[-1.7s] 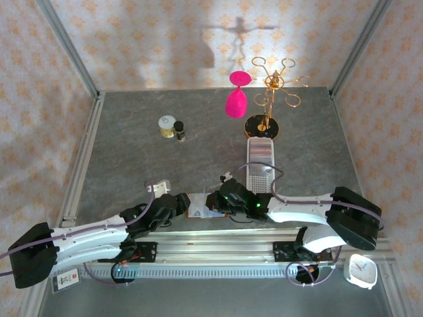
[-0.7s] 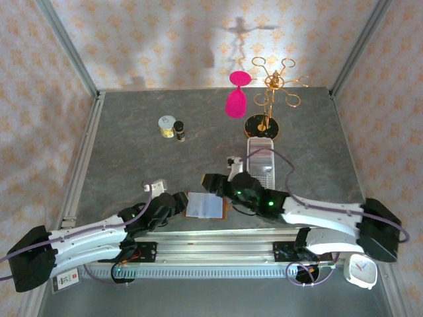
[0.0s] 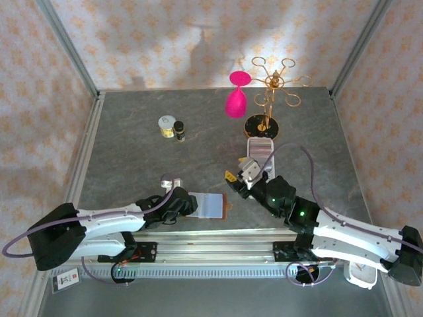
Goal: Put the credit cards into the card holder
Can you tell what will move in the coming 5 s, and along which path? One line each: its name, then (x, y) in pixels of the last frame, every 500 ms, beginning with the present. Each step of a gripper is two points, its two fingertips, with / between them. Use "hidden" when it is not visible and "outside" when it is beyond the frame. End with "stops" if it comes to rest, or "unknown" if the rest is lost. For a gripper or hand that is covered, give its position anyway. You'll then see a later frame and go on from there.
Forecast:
robot's left gripper: (184, 203)/(194, 201) (190, 202)/(200, 200) (186, 195)/(195, 193) (180, 196)/(189, 194) (179, 198)/(189, 195) (179, 199)/(189, 197) (180, 200)/(190, 198) (180, 201)/(190, 199) (182, 201)/(192, 198) (180, 199)/(192, 197) (186, 196)/(199, 194)
robot's right gripper: (228, 170)/(239, 160) (246, 161)/(255, 148) (257, 162)/(261, 147) (261, 174)/(262, 153) (257, 173)/(258, 154) (257, 170)/(257, 159) (258, 169)/(258, 162) (258, 166)/(258, 163) (259, 163)/(259, 161) (260, 168)/(260, 168) (251, 157)/(251, 157)

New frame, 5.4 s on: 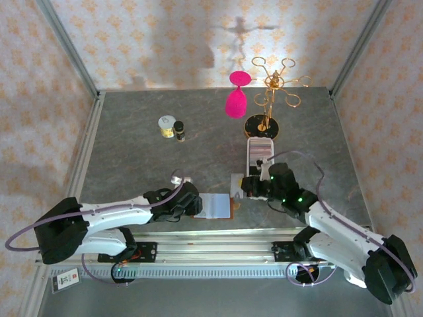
pale grey credit card: (237, 186) (225, 194) (222, 196) (220, 197) (218, 197) (217, 197) (217, 198) (215, 202) (213, 204) stops
robot's right gripper: (240, 181)/(240, 181) (227, 191)/(227, 191) (226, 192)/(226, 192) (222, 192)/(222, 192) (220, 192)/(220, 192) (222, 193)/(222, 194) (222, 194)/(222, 194) (219, 198)/(219, 198) (219, 202)/(219, 202) stops

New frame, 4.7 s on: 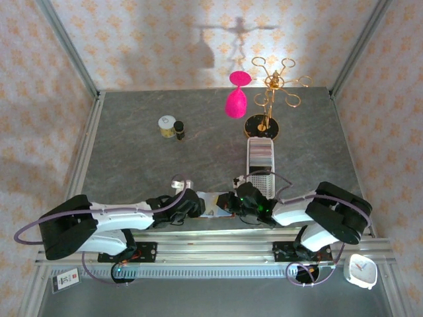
robot's left gripper: (193, 205)/(202, 204) (193, 205)/(202, 203) (192, 205)/(200, 202) (192, 205)/(198, 202) (192, 205)/(197, 203) (192, 205)/(197, 203) (191, 204)/(200, 201) (189, 204)/(198, 200) (189, 204)/(199, 200) (189, 203)/(196, 201) (191, 202)/(194, 201)

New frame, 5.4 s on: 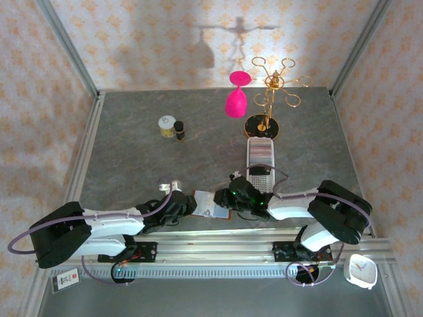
robot's left gripper: (190, 202)/(194, 201) (189, 203)/(197, 200) (191, 203)/(198, 200) (186, 205)/(193, 202) (187, 205)/(196, 203) (188, 205)/(198, 203) (191, 206)/(201, 205) (193, 205)/(201, 202) (200, 201)/(205, 198) (197, 202)/(197, 202) (193, 202)/(193, 202)
robot's right gripper: (215, 197)/(219, 198) (214, 199)/(214, 199) (211, 199)/(211, 199) (213, 197)/(215, 198) (217, 199)/(218, 199) (216, 199)/(217, 199) (216, 199)/(217, 199) (217, 199)/(217, 199) (217, 198)/(218, 199) (223, 196)/(226, 196) (235, 197)/(243, 198)

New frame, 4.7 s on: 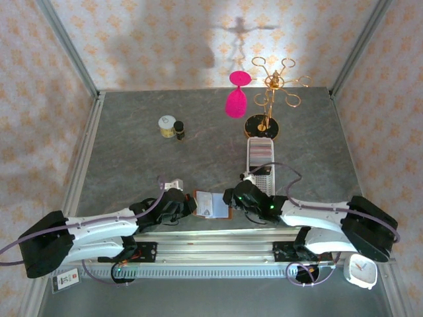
robot's left gripper: (195, 202)/(196, 202) (192, 202)/(192, 202) (192, 202)/(192, 202) (191, 202)/(192, 202) (191, 202)/(191, 202) (193, 200)/(200, 197) (212, 200)/(217, 199) (212, 205)/(212, 205) (208, 207)/(209, 207) stops
robot's right gripper: (226, 194)/(231, 195) (235, 197)/(243, 199) (232, 198)/(238, 199) (231, 201)/(236, 201) (234, 201)/(234, 201) (233, 202)/(233, 202) (233, 203)/(233, 203) (233, 202)/(233, 202) (229, 202)/(229, 202) (214, 202)/(214, 202) (213, 203)/(213, 203)

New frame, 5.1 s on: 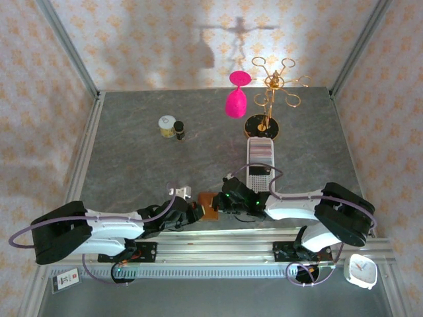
robot's left gripper: (204, 209)/(204, 209) (204, 210)/(204, 210) (204, 210)/(204, 210) (204, 210)/(204, 210) (197, 207)/(197, 207) (170, 179)/(183, 175) (130, 153)/(154, 141) (107, 160)/(129, 147) (108, 156)/(130, 145) (115, 153)/(139, 146) (118, 150)/(141, 144)
robot's right gripper: (213, 203)/(213, 203) (213, 203)/(213, 203) (211, 202)/(211, 202) (210, 203)/(210, 204) (208, 202)/(209, 202) (208, 177)/(218, 179) (256, 141)/(275, 145) (295, 147)/(318, 155) (289, 150)/(312, 156) (288, 144)/(311, 150) (289, 143)/(311, 149)

